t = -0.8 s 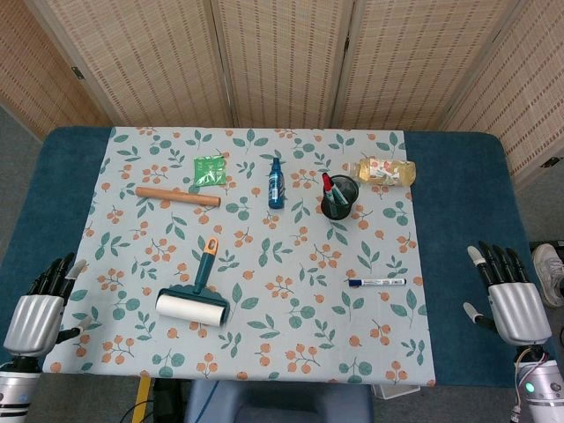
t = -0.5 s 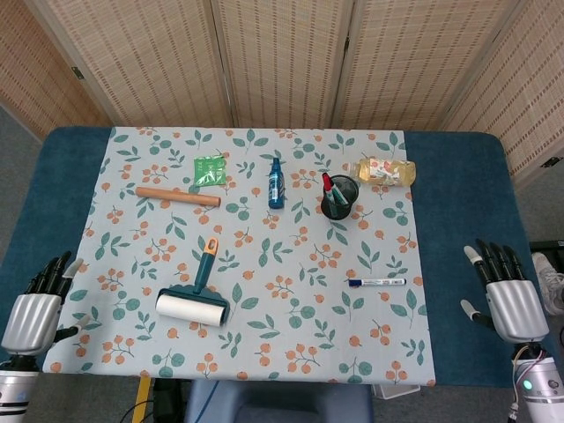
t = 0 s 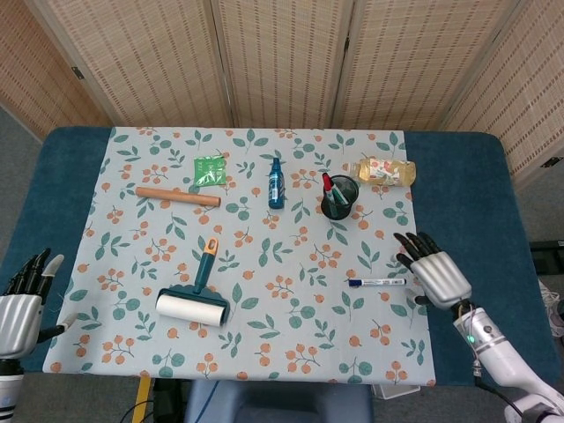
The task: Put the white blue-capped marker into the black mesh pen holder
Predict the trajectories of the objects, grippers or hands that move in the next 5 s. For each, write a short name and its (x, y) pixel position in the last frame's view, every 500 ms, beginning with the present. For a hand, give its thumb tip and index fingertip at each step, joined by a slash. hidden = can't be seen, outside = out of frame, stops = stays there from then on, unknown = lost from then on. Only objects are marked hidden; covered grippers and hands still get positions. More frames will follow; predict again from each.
white blue-capped marker: (377, 282) (377, 282) (377, 282) (377, 282) (377, 282) (381, 263) (361, 225) (348, 193) (352, 179) (347, 177) (336, 185)
left robot hand: (75, 314)/(63, 256) (73, 312)/(58, 254) (70, 313)/(54, 255) (70, 313)/(52, 255) (68, 314)/(48, 256) (72, 314)/(55, 256) (73, 312)/(57, 254) (70, 310)/(52, 252) (67, 307)/(48, 250) (61, 306)/(40, 248) (59, 306)/(36, 248)
right robot hand: (408, 295)/(397, 258) (371, 289)/(360, 266) (362, 287)/(352, 270) (362, 286)/(355, 273) (362, 286)/(359, 276) (365, 269)/(364, 258) (343, 221)/(351, 213) (336, 190)/(344, 178) (341, 172)/(351, 164) (335, 167)/(346, 162) (328, 174)/(347, 147)

